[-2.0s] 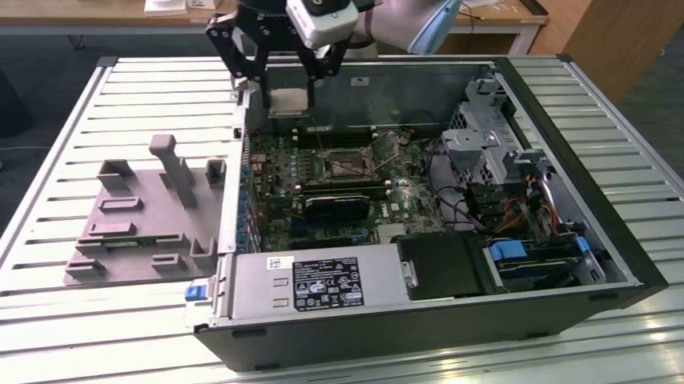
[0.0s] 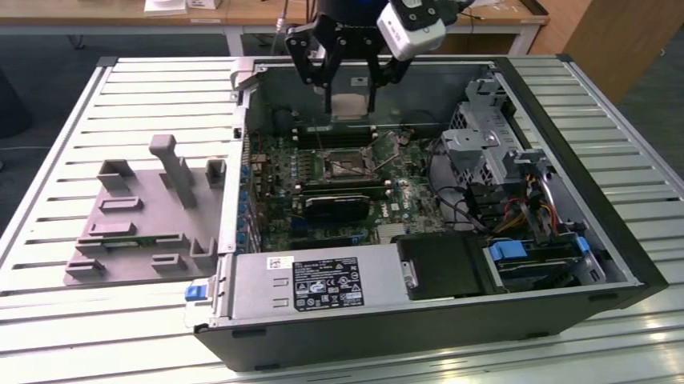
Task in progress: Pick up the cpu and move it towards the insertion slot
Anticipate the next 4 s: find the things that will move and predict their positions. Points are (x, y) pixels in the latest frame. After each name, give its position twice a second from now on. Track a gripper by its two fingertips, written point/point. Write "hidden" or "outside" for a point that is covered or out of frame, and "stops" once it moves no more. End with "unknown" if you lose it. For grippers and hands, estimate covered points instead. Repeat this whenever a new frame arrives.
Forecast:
silver square CPU: (349, 106) (352, 103) (354, 101) (354, 98) (354, 94) (354, 90) (354, 86) (355, 82) (355, 79)
gripper: (367, 108)/(332, 108) (372, 106)/(337, 107) (371, 102)/(337, 103) (371, 99)/(337, 99) (371, 95)/(338, 95) (374, 92)/(341, 92) (373, 86)/(341, 86) (371, 82)/(340, 82) (370, 80)/(340, 81)

